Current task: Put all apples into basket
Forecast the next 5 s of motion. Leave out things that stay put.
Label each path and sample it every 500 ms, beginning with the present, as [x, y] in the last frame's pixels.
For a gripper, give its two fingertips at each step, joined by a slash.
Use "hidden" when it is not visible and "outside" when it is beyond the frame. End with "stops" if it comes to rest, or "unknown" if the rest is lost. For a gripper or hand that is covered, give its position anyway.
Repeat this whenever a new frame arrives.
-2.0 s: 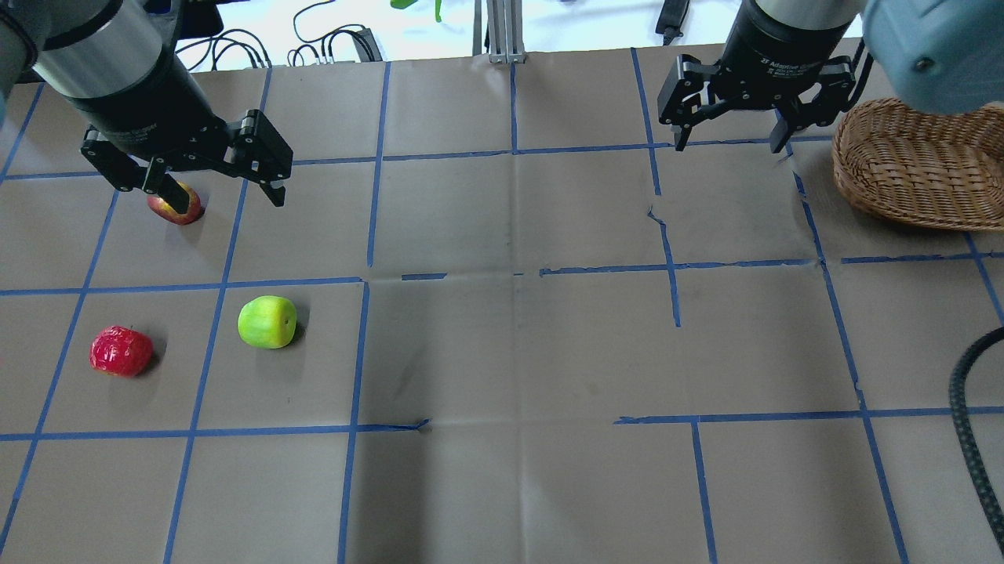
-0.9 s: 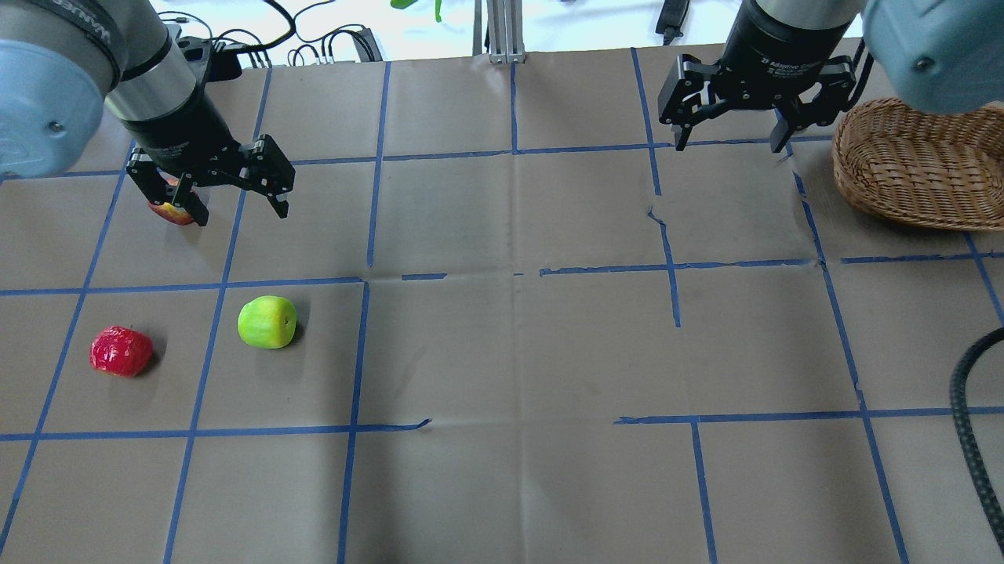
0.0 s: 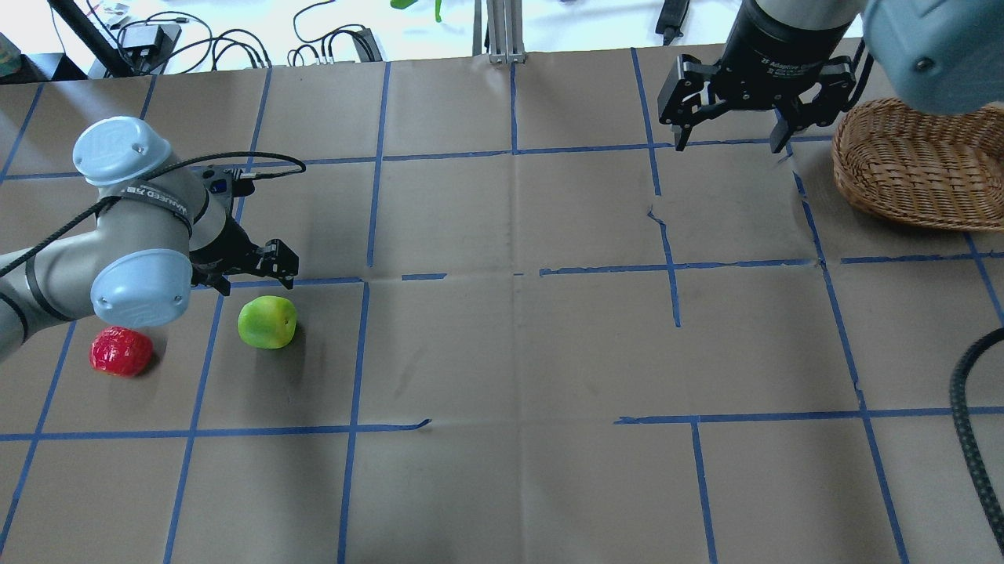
green apple: [267, 321] [267, 321] [266, 322] [290, 281] [383, 251] [497, 245] [511, 257] stops
robot's left gripper: [231, 289]/[289, 283] [244, 309]/[299, 303] [252, 316]/[294, 312] [254, 285]/[299, 282] [380, 220]/[428, 220] [479, 238]/[522, 236] [491, 251]/[532, 248] [485, 232]/[541, 223] [327, 163]/[390, 157] [88, 209]/[152, 216] [38, 280]/[93, 289]
robot's right gripper: [681, 144]/[769, 147] [681, 144]/[769, 147] [681, 145]/[769, 147] [681, 144]/[768, 147] [680, 143]/[767, 146] [680, 145]/[768, 147] [679, 145]/[767, 148] [674, 149]/[760, 151] [654, 173]/[733, 175] [545, 198]/[614, 202] [491, 222]/[552, 225]

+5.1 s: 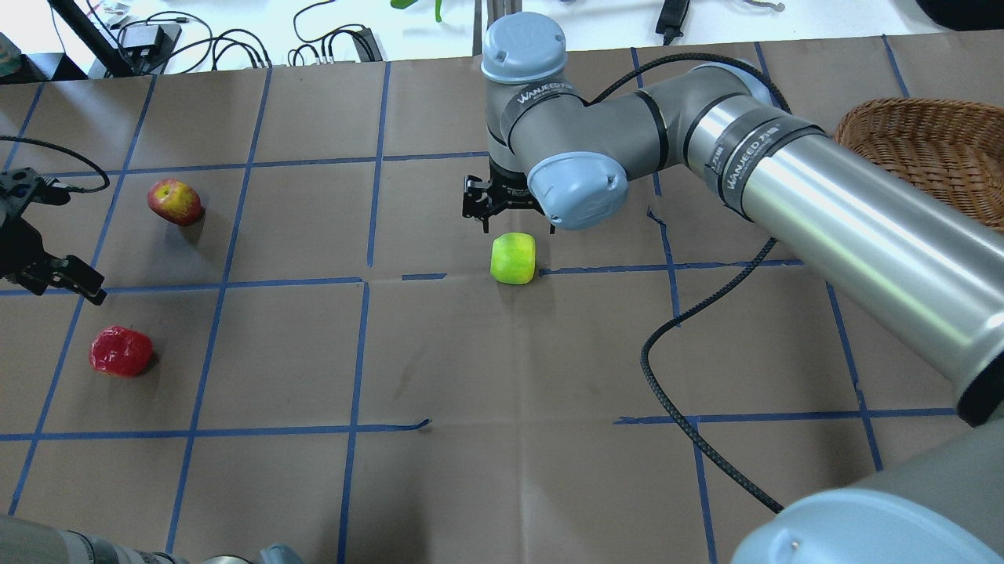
green apple: [513, 257] [513, 257] [517, 258] [607, 203] [713, 178] [832, 175] [951, 172] [977, 174] [972, 179] stops
red apple: [121, 351] [121, 351] [121, 351] [120, 352] [172, 335] [260, 306] [348, 277] [415, 265] [475, 259] [507, 257] [508, 258]
robot's left gripper: [45, 290]/[100, 298] [83, 318]/[133, 324] [97, 339]/[145, 345] [86, 350]/[135, 357] [92, 352]/[133, 357] [113, 300]/[161, 307] [302, 268]/[348, 271] [443, 247]/[488, 250] [482, 245]/[526, 249] [483, 255]/[531, 259] [456, 221]/[514, 223]
robot's right gripper: [490, 228]/[550, 230] [491, 247]/[546, 247] [494, 253]/[540, 253] [540, 206]/[584, 206] [750, 153]/[798, 147] [908, 129]/[957, 116] [960, 157]/[1001, 146] [967, 179]/outside [965, 170]/outside [963, 158]/outside [869, 178]/[934, 174]

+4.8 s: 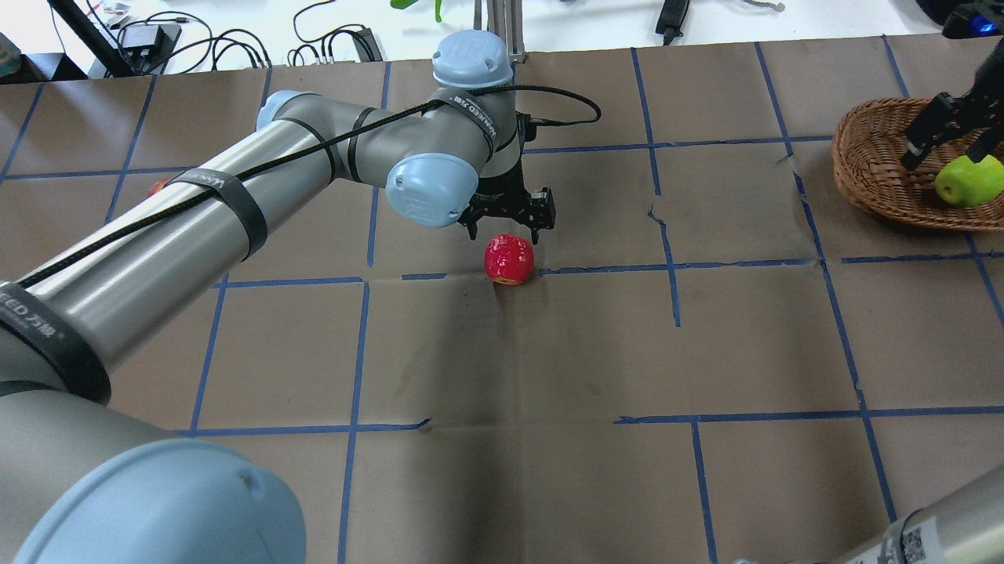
red apple: [508, 258] [508, 258] [508, 258] [508, 258] [509, 258] [515, 260] [523, 251] [637, 196] [808, 159] [904, 166] [916, 179]
red-yellow apple: [176, 202] [176, 202] [176, 202] [176, 202] [176, 202] [175, 203] [169, 202] [226, 196] [365, 200] [479, 251] [510, 266]
robot's left gripper: [475, 235]/[531, 239] [348, 194]/[406, 196] [151, 191]/[206, 198] [117, 182]/[168, 191] [130, 179]/[179, 185] [146, 190]/[193, 194] [144, 210]/[185, 213] [160, 192]/[194, 194] [333, 195]/[370, 196] [461, 264]/[498, 263] [493, 279]/[529, 277]
robot's right gripper: [907, 167]/[969, 160] [768, 193]/[835, 192] [594, 187]/[657, 193] [502, 216]/[561, 223] [492, 245]/[547, 250] [491, 260]/[542, 263] [499, 255]/[546, 257] [600, 182]/[650, 188] [784, 153]/[836, 153] [885, 172]/[933, 163] [896, 189]/[942, 179]

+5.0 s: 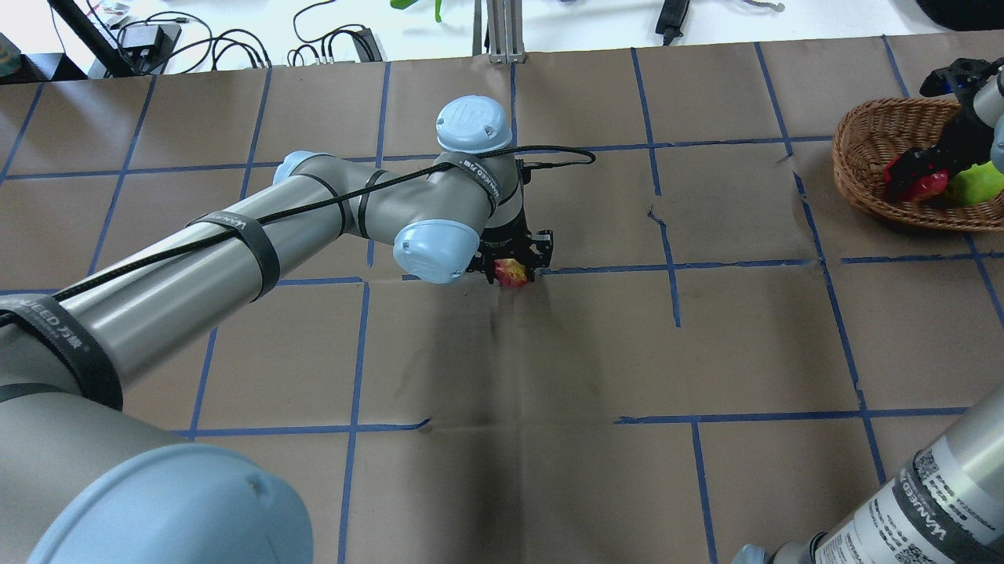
red-yellow apple: [510, 266] [510, 264] [510, 263] [510, 263] [510, 263] [510, 263] [513, 260] [551, 242] [717, 192] [882, 142] [988, 133]
robot's left gripper: [493, 279]/[529, 277] [477, 265]/[532, 264] [409, 207]/[471, 200] [252, 193]/[331, 184] [208, 207]/[295, 199] [213, 208]/[299, 198] [200, 206]/[286, 193] [181, 209]/[267, 193] [193, 213]/[280, 199] stops
robot's right gripper: [896, 188]/[941, 179] [907, 186]/[963, 174] [871, 169]/[933, 161] [680, 159]/[745, 161] [530, 188]/[588, 197] [488, 232]/[542, 240] [487, 258]/[534, 262] [518, 231]/[557, 235] [686, 148]/[728, 153] [862, 123]/[906, 119] [982, 130]/outside

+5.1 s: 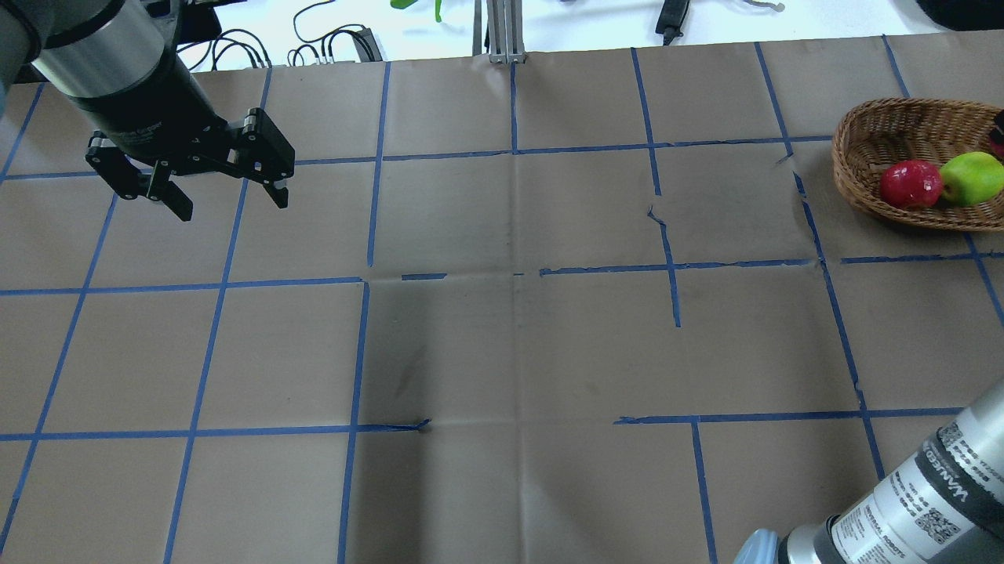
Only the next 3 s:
robot's right gripper: [997, 138]/outside outside outside [992, 113]/outside [868, 100]/[940, 101] [733, 141]/[820, 151] [700, 136]/[790, 144]

